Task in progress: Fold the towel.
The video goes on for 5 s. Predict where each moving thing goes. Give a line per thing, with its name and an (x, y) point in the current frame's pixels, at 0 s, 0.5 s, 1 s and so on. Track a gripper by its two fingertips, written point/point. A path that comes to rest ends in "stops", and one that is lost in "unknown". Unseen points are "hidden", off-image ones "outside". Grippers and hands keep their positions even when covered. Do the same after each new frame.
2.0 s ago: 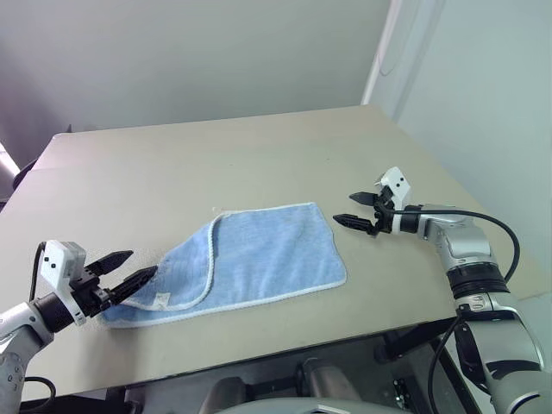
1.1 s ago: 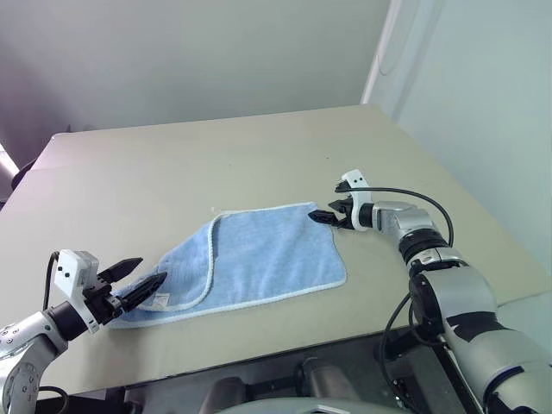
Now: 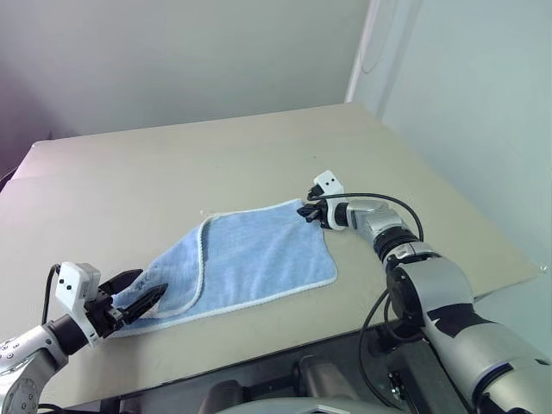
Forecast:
light blue towel: (233, 265) (233, 265) (233, 265) (235, 266) (237, 264) (241, 227) (247, 180) (255, 191) (246, 252) (248, 274) (247, 266)
left gripper: (143, 270)/(168, 284) (176, 283)/(196, 306) (181, 287)/(199, 312) (179, 281)/(198, 304) (185, 292)/(191, 294) (166, 250)/(169, 252) (141, 197)/(144, 199) (135, 217)/(138, 220) (129, 269)/(132, 271) (133, 288)/(135, 290) (142, 264)/(145, 266)
right gripper: (304, 207)/(297, 210) (299, 207)/(293, 212) (302, 212)/(297, 216) (303, 212)/(298, 216) (304, 213)/(301, 216) (320, 181)/(317, 183) (339, 142)/(335, 143) (350, 161)/(346, 163) (358, 229)/(354, 231) (365, 254)/(361, 256) (348, 236)/(344, 238)

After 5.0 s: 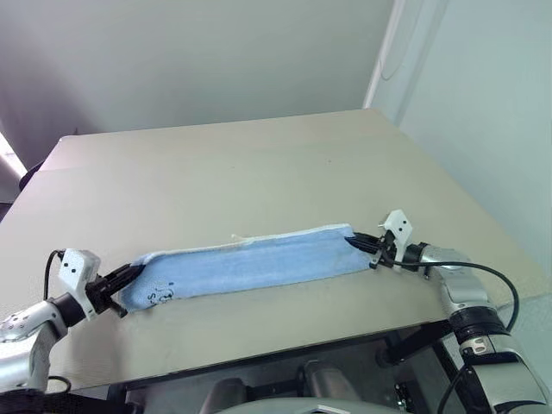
light blue towel: (247, 266) (255, 266) (254, 266) (252, 266) (248, 265) (236, 266) (229, 265) (249, 259) (276, 255) (263, 261) (250, 267)
left gripper: (142, 264)/(145, 266) (139, 265)/(158, 274) (116, 238)/(147, 249) (183, 242)/(205, 267) (210, 254)/(227, 285) (217, 257)/(234, 289) (220, 259)/(236, 291) (212, 256)/(229, 286) (201, 251)/(219, 279) stops
right gripper: (348, 236)/(344, 238) (357, 229)/(348, 241) (377, 221)/(357, 229) (386, 247)/(379, 248) (371, 255)/(364, 257) (351, 252)/(343, 253) (338, 251)/(330, 248) (358, 234)/(354, 232) (374, 226)/(371, 226) (324, 246)/(321, 247) (274, 266)/(271, 268)

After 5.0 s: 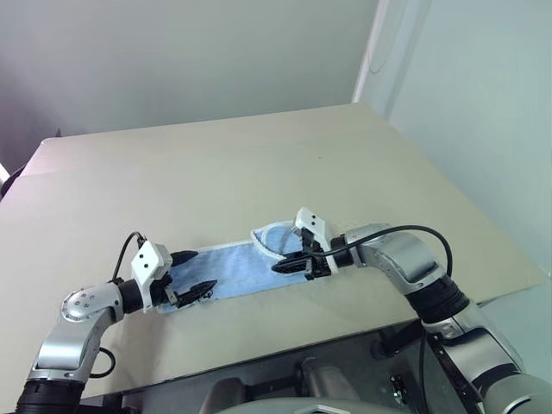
light blue towel: (250, 267) (250, 267) (249, 267) (249, 267) (253, 268) (267, 268) (271, 269) (274, 271) (263, 274) (204, 279) (233, 274)
left gripper: (198, 253)/(217, 280) (189, 249)/(209, 275) (173, 244)/(195, 267) (149, 252)/(174, 267) (142, 278)/(167, 282) (170, 273)/(193, 279) (188, 279)/(204, 284) (205, 288)/(213, 290) (197, 291)/(200, 292) (129, 292)/(132, 292) (199, 267)/(202, 268)
right gripper: (274, 266)/(271, 268) (280, 240)/(274, 256) (279, 234)/(271, 260) (278, 235)/(270, 260) (287, 215)/(276, 235) (291, 218)/(279, 237) (294, 219)/(280, 237) (296, 219)/(282, 237) (298, 219)/(284, 236) (302, 218)/(289, 236) (306, 227)/(293, 245)

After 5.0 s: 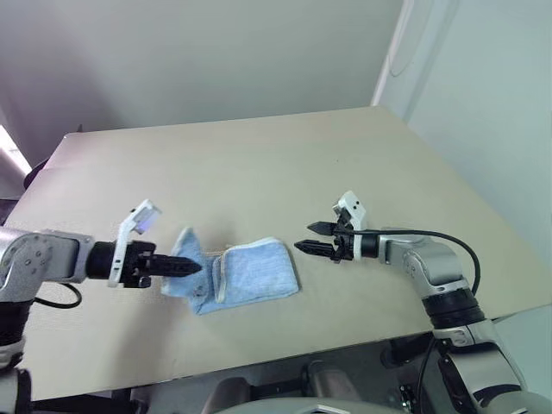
light blue towel: (233, 274) (254, 273) (255, 273) (256, 273) (258, 273) (260, 273) (259, 273) (261, 271) (251, 271) (246, 268) (266, 246)
left gripper: (199, 267)/(202, 268) (265, 273)/(267, 274) (265, 257)/(273, 267) (266, 242)/(279, 261) (265, 233)/(278, 263) (277, 256)/(288, 288) (269, 256)/(279, 290) (239, 256)/(252, 290) (239, 257)/(252, 291) (237, 255)/(250, 288) (231, 250)/(244, 282)
right gripper: (306, 227)/(293, 245) (323, 231)/(306, 246) (325, 231)/(309, 246) (328, 230)/(311, 247) (331, 228)/(314, 243) (336, 223)/(317, 237) (320, 241)/(304, 253) (292, 268)/(286, 267) (269, 271)/(262, 271) (255, 267)/(250, 266) (276, 246)/(273, 245)

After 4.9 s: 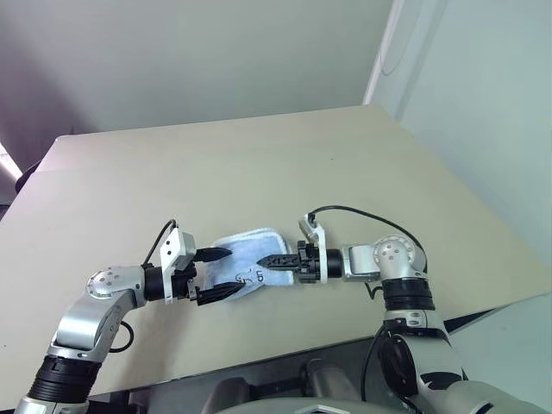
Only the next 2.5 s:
light blue towel: (249, 263) (335, 179) (350, 207) (353, 209) stops
left gripper: (232, 252)/(246, 284) (226, 245)/(239, 275) (209, 224)/(223, 252) (207, 224)/(223, 251) (203, 221)/(219, 248) (201, 219)/(216, 247)
right gripper: (260, 263)/(256, 262) (343, 179)/(340, 177) (356, 216)/(352, 213) (357, 219)/(353, 208) (383, 216)/(378, 207) (408, 190)/(387, 201)

